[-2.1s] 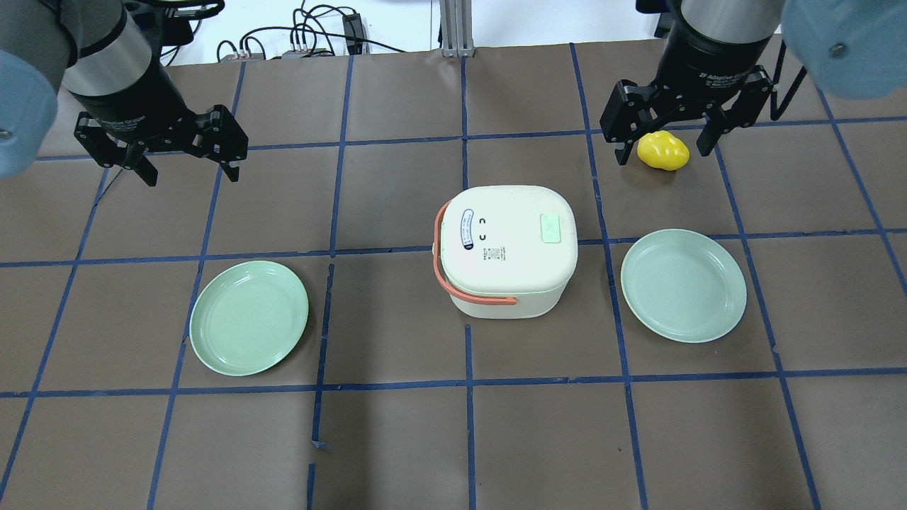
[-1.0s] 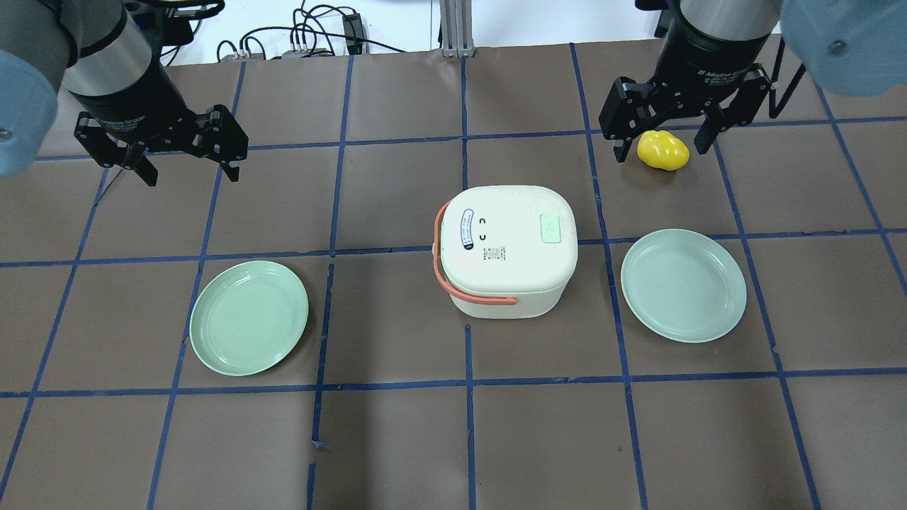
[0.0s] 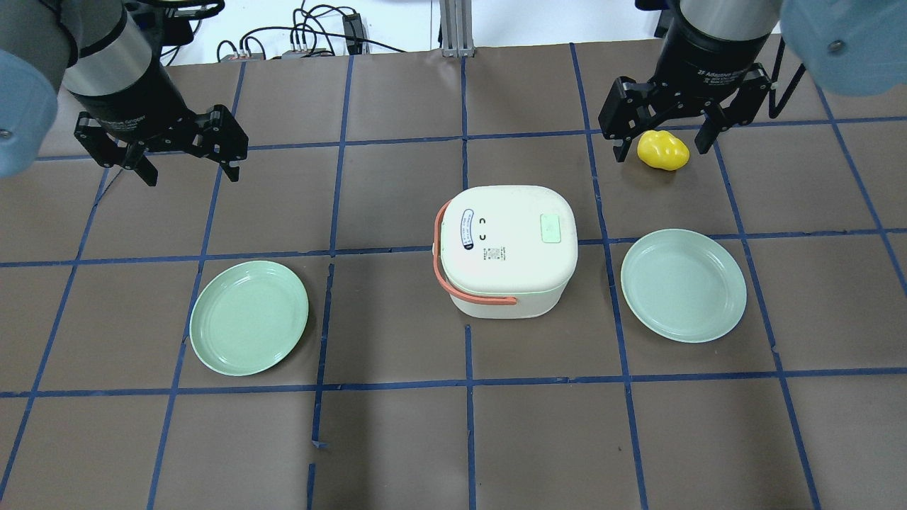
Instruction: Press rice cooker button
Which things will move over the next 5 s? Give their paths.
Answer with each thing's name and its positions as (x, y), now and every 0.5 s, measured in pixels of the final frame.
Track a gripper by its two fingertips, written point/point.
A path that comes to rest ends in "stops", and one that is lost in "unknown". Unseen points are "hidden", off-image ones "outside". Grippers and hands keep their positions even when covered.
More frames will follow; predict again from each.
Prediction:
robot's right gripper: (622, 155)/(697, 148) (619, 155)/(692, 150) (618, 155)/(690, 151) (618, 153)/(692, 149) (616, 153)/(691, 148) (617, 148)/(693, 143) (617, 150)/(689, 147) (607, 154)/(673, 153) (577, 181)/(586, 182) (565, 203)/(566, 203) (553, 211)/(553, 211)

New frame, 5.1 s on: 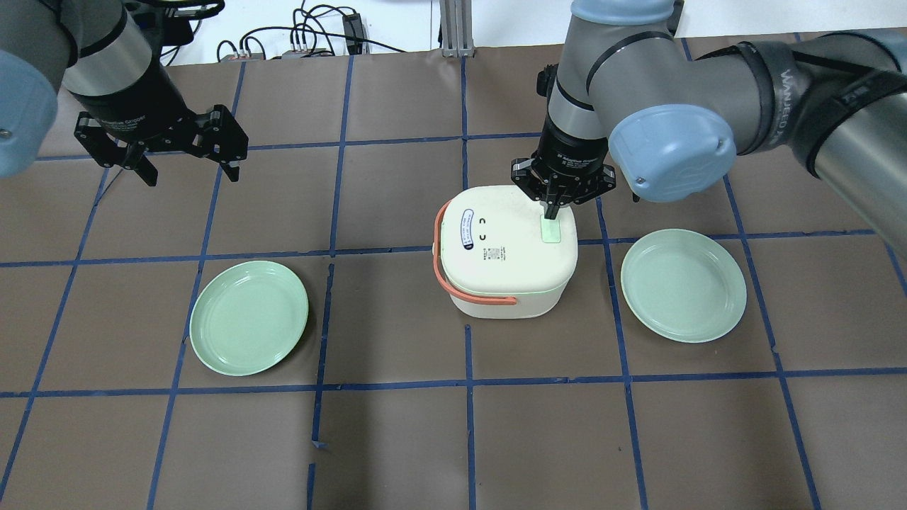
white rice cooker lid: (509, 239) (509, 239) (509, 239) (509, 239) (509, 239) (507, 232) (482, 213) (449, 203) stops
robot's right gripper: (551, 212)/(552, 212) (553, 214)/(554, 214) (556, 223)/(557, 223) (554, 221)/(555, 221) (553, 222)/(555, 222) (552, 212)/(555, 212) (567, 165)/(586, 166) (609, 132)/(673, 128) (614, 134)/(691, 129) stops

